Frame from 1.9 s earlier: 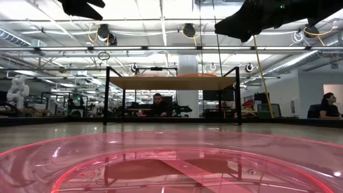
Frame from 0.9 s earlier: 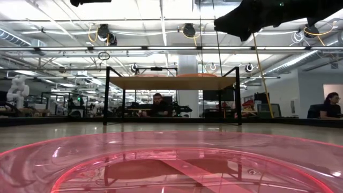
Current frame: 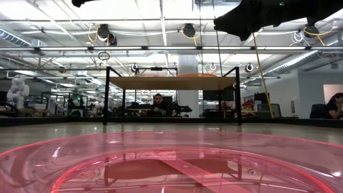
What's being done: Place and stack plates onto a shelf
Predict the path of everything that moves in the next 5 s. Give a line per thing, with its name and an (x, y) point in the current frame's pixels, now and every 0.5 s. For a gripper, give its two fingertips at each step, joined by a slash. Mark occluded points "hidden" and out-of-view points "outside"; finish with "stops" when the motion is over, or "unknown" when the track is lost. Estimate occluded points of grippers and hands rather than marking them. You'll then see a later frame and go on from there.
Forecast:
robot's left gripper: outside (121, 2)/outside (121, 2)/outside (117, 1)/outside (106, 16)/outside (67, 49)/(44, 21) (30, 42)/outside (6, 44)/outside outside outside outside

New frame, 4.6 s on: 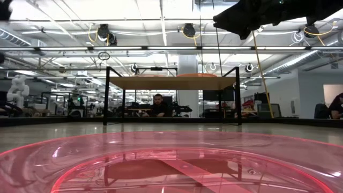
green translucent plate: hidden hidden hidden hidden (70, 25) (121, 29) (142, 41) (144, 55) (147, 69) (148, 75) (150, 76)
robot's left gripper: outside outside outside outside (59, 47)/(59, 47) (100, 42)/(100, 42) (123, 47)/(123, 47) (133, 64)/(133, 64) (128, 70)/(128, 70) (130, 79)/(130, 79) (132, 77)/(132, 77)
robot's right gripper: (214, 19)/(214, 25) (214, 19)/(214, 25) (214, 19)/(214, 25) (214, 20)/(214, 25) (214, 19)/(213, 25) (214, 16)/(213, 22) (213, 13)/(213, 18) (213, 13)/(213, 18) (213, 13)/(213, 18) (213, 8)/(212, 13) outside

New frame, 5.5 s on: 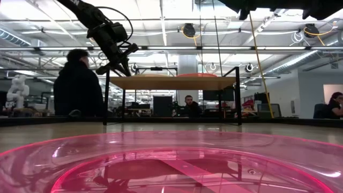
robot's left gripper: (131, 78)/(131, 78) (134, 77)/(134, 77) (131, 79)/(131, 78) (127, 81)/(134, 76) (129, 68)/(136, 62) (129, 61)/(136, 54) (142, 49)/(146, 43) (149, 16)/(149, 13) outside outside outside
robot's right gripper: outside outside outside outside outside outside outside outside outside outside (248, 31)/(243, 41)

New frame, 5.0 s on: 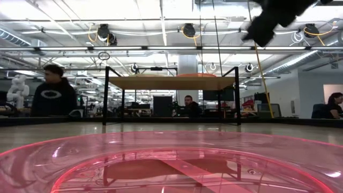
green translucent plate: hidden hidden hidden hidden hidden (305, 132) (302, 133) (299, 133) (294, 133) (286, 132) (281, 130)
robot's right gripper: (248, 31)/(243, 41) (332, 70)/(320, 82) outside outside outside (284, 132)/(283, 132) (259, 78)/(253, 84) outside/(332, 103) outside/(327, 127) outside/(329, 144) (295, 90)/(295, 89)

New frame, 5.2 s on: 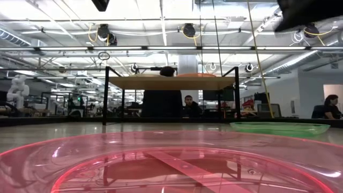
green translucent plate: (280, 129) (280, 129) (274, 129) (268, 128) (262, 126) (242, 90) (213, 44) (205, 56) (197, 69) (197, 74) (197, 75)
robot's right gripper: (274, 33)/(274, 33) (305, 78)/(298, 77) (333, 137)/(310, 126) (307, 130)/(302, 126) (296, 137)/(295, 136) (275, 102)/(275, 102) (214, 30)/(214, 30) (200, 44)/(200, 44) (197, 70)/(197, 70) (195, 68)/(194, 66) (197, 46)/(197, 44)

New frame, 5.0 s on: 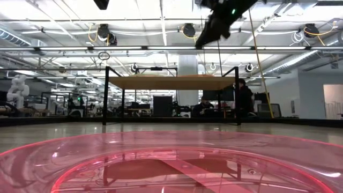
pink translucent plate: (189, 170) (189, 170) (189, 170) (189, 170) (189, 170) (189, 170) (193, 171) (214, 170) (224, 133) (207, 93) (169, 45)
robot's left gripper: outside outside (122, 72)/(122, 67) (133, 98)/(133, 93) (130, 76)/(121, 50) (128, 93)/(126, 55) (117, 112)/(121, 78) (140, 156)/(148, 111) (163, 144)/(169, 131) (172, 128)/(172, 127) (136, 42)/(136, 42)
robot's right gripper: (197, 46)/(197, 44) (225, 19)/(222, 22) (246, 40)/(241, 44) (239, 24)/(235, 28) stops

